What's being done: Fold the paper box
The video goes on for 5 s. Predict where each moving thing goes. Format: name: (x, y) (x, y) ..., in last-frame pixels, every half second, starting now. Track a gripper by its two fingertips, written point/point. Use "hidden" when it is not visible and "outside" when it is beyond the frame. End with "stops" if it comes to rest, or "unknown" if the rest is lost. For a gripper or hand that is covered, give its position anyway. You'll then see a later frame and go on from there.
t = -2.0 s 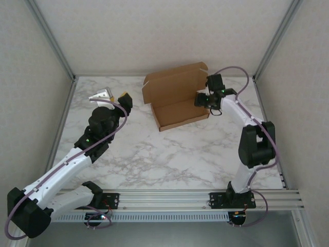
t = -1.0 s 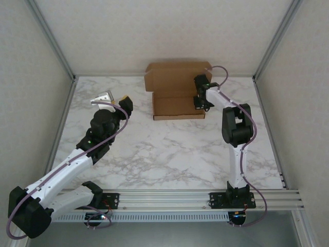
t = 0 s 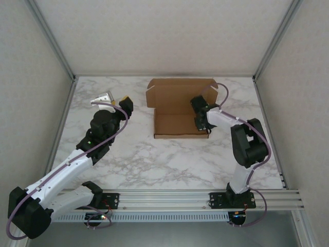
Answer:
brown cardboard box: (182, 108) (179, 113) (179, 113) (179, 113) (179, 113) (179, 113) (179, 113) (176, 115) (173, 117) (171, 117) (170, 116)
robot's left gripper: (114, 100)/(126, 96) (120, 101)/(133, 99) (129, 90)/(144, 92) (118, 81)/(137, 84) (130, 93)/(143, 97) (137, 94)/(148, 98) (148, 96)/(151, 97) (149, 99)/(149, 99) (144, 104)/(144, 104) (142, 104)/(142, 104) (141, 102)/(141, 102)
robot's right gripper: (206, 125)/(208, 125) (201, 129)/(210, 128) (200, 104)/(213, 101) (208, 96)/(223, 91) (209, 103)/(220, 98) (206, 100)/(217, 95) (205, 101)/(210, 99) (204, 100)/(204, 100) (200, 101)/(205, 100) (199, 104)/(203, 103) (198, 103)/(198, 103)

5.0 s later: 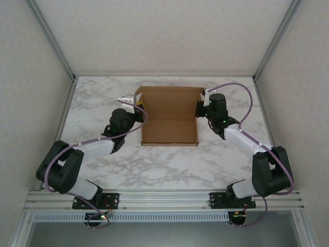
brown cardboard box: (170, 116) (169, 113) (168, 120) (169, 123) (169, 125) (169, 126) (169, 128) (169, 129) (169, 129) (171, 123) (171, 122)
robot's left gripper: (141, 102)/(141, 102) (141, 101)/(142, 101) (140, 108)/(140, 108) (140, 112)/(140, 112) (141, 113)/(141, 113) (142, 113)/(142, 113) (143, 124)/(143, 124) (142, 127)/(143, 127) (142, 127)/(142, 127) (141, 131)/(144, 131) (137, 128)/(143, 129)
robot's right gripper: (198, 103)/(198, 103) (197, 99)/(197, 99) (195, 108)/(195, 108) (196, 111)/(196, 111) (196, 114)/(196, 114) (196, 112)/(196, 112) (196, 117)/(196, 117) (190, 127)/(198, 127) (197, 135)/(207, 134) (200, 129)/(202, 129) (185, 114)/(186, 114)

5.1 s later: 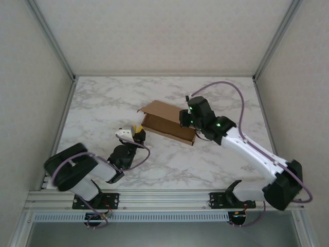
robot's left gripper: (136, 125)/(142, 126) (130, 107)/(138, 106) (141, 87)/(151, 86) (146, 105)/(155, 104) (147, 112)/(156, 111) (149, 118)/(155, 117) (149, 118)/(154, 116) (148, 118)/(151, 117) (145, 117)/(147, 116) stops
robot's right gripper: (182, 114)/(183, 114) (176, 121)/(178, 121) (182, 127)/(189, 127) (195, 124)/(205, 127) (196, 127)/(206, 131) (197, 128)/(202, 131) (197, 127)/(201, 129) (196, 131)/(202, 135) (197, 127)/(205, 133) (191, 122)/(198, 129) (187, 122)/(193, 129)

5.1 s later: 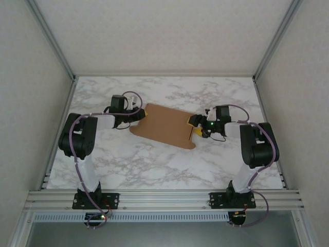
brown cardboard box: (166, 126) (164, 124) (164, 124) (167, 124) (170, 124) (171, 125) (172, 124) (173, 122) (176, 121) (176, 115) (175, 115)
robot's left gripper: (143, 115)/(145, 115) (142, 115)/(143, 114) (142, 115)/(143, 115) (138, 116)/(143, 114) (128, 108)/(138, 107) (149, 127)/(158, 140) (156, 126)/(163, 139) (162, 123)/(168, 133) (158, 123)/(167, 135) (128, 99)/(144, 100) (131, 107)/(138, 100)
robot's right gripper: (187, 122)/(193, 130) (189, 124)/(196, 131) (183, 123)/(189, 130) (182, 122)/(186, 128) (187, 125)/(191, 131) (188, 126)/(191, 132) (189, 127)/(191, 133) (191, 125)/(193, 132) (193, 126)/(194, 134) (198, 121)/(198, 129) (196, 119)/(197, 126)

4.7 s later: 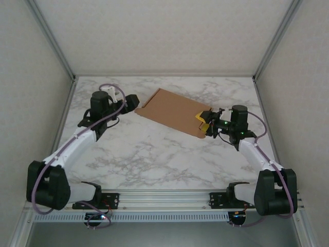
brown cardboard box: (175, 112) (174, 117) (174, 121) (175, 121) (176, 122) (175, 122) (175, 121) (175, 119) (173, 122) (164, 122) (159, 123)
robot's left gripper: (125, 102)/(137, 98) (134, 110)/(138, 103) (142, 117)/(143, 110) (144, 117)/(144, 110) (145, 123)/(149, 117) (145, 126)/(149, 118) (144, 128)/(148, 119) (148, 126)/(149, 119) (147, 127)/(148, 120) (137, 131)/(138, 123) (133, 133)/(134, 124)
robot's right gripper: (197, 117)/(198, 124) (196, 122)/(197, 129) (197, 122)/(198, 129) (198, 121)/(199, 128) (198, 122)/(199, 130) (197, 123)/(199, 130) (198, 122)/(199, 129) (197, 121)/(198, 128) (199, 121)/(202, 133) (204, 127)/(215, 125) (196, 152)/(199, 133)

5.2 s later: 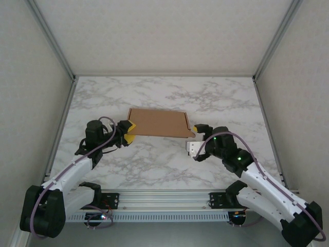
brown cardboard box: (158, 123) (159, 123) (159, 122) (159, 123) (159, 120) (163, 133) (164, 142) stops
robot's left gripper: (134, 134)/(134, 125) (135, 134)/(135, 125) (136, 134)/(135, 125) (135, 135)/(136, 123) (126, 120)/(132, 110) (119, 124)/(128, 115) (117, 120)/(126, 111) (119, 120)/(128, 111) (113, 117)/(125, 107) (112, 108)/(126, 102) (120, 114)/(133, 114)
robot's right gripper: (192, 149)/(193, 129) (182, 142)/(183, 125) (182, 135)/(182, 126) (183, 137)/(183, 129) (184, 132)/(185, 124) (192, 144)/(193, 136) (188, 151)/(189, 142) (186, 154)/(188, 139) (187, 129)/(199, 112) (198, 117)/(217, 112) (203, 140)/(214, 138)

